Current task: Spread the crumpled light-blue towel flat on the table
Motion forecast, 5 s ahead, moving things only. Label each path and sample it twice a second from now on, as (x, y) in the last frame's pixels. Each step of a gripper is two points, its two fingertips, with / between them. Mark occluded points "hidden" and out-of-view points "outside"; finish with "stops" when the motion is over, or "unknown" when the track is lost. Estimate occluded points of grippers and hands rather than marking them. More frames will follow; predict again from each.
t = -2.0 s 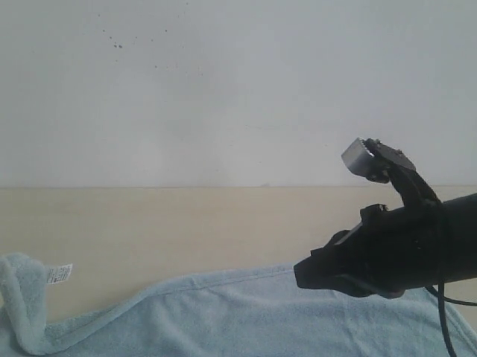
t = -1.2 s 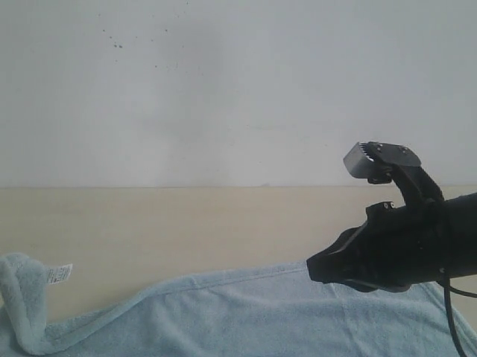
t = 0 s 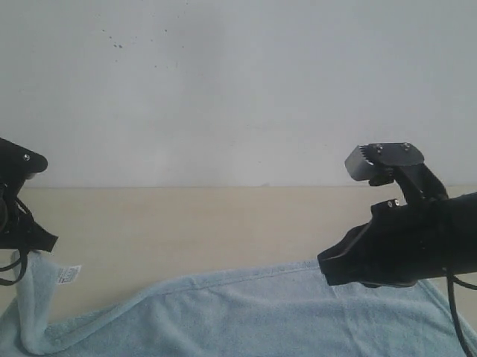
light-blue towel: (244, 320) (244, 320) (246, 318) (285, 315) (285, 315) (285, 315) (285, 315) (285, 315) (285, 315) (283, 314) (267, 310)
robot's left gripper: outside outside outside outside (23, 261)/(37, 267) (52, 285)/(85, 293) (69, 301)/(101, 308) (77, 305)/(101, 310) (84, 311)/(98, 314) (87, 305)/(91, 306) (115, 215)/(119, 215)
robot's right gripper: (322, 263)/(322, 263) (380, 318)/(381, 318) (384, 310)/(384, 310) outside (473, 309)/(473, 309) (451, 310)/(451, 310) (450, 312)/(450, 312) (450, 312)/(451, 312) (450, 312)/(451, 312) (450, 312)/(451, 312) (447, 316)/(448, 316)

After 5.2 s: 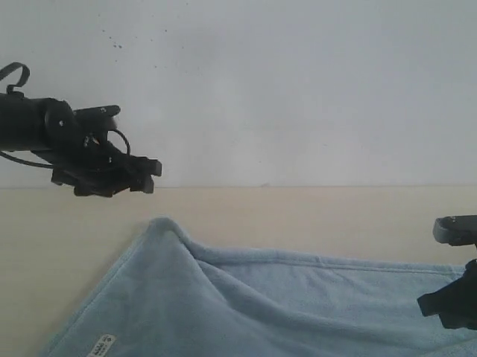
light-blue towel: (258, 308) (258, 308) (258, 308) (258, 308) (258, 308) (258, 308) (248, 309) (230, 311) stops
robot's left gripper: (111, 194)/(149, 191) (69, 270)/(111, 275) (50, 281)/(91, 290) (83, 292)/(87, 293) (82, 320)/(85, 321) (85, 341)/(88, 342) outside outside outside (30, 236)/(33, 237) (67, 233)/(69, 234)
robot's right gripper: (442, 320)/(443, 320) (440, 300)/(440, 300) (438, 306)/(438, 306) (437, 307)/(437, 307) (436, 307)/(437, 307) (436, 307)/(436, 307) (436, 307)/(436, 307) (436, 306)/(436, 306) (456, 300)/(456, 300) (460, 294)/(460, 294) (461, 291)/(461, 291)

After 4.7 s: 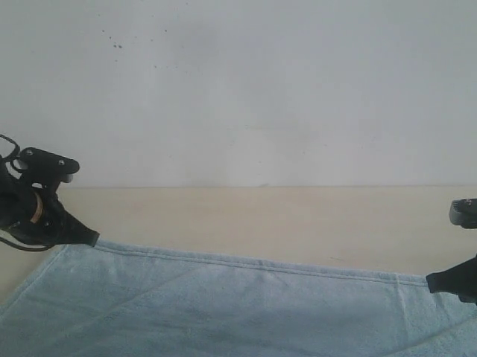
robot's left gripper: (55, 233)/(58, 233) (60, 243)/(63, 244) (64, 244)/(67, 244) (20, 248)/(22, 248) (36, 213)/(38, 214) (41, 232)/(44, 232) (48, 240)/(51, 241) (75, 216)/(78, 217) (71, 204)/(74, 204) (28, 166)/(32, 166) outside
robot's right gripper: (460, 294)/(460, 294) (461, 291)/(461, 291) (462, 289)/(462, 289) (462, 290)/(462, 290) (462, 307)/(462, 307) (463, 304)/(464, 304) (459, 314)/(460, 314) (462, 315)/(463, 315) outside outside outside

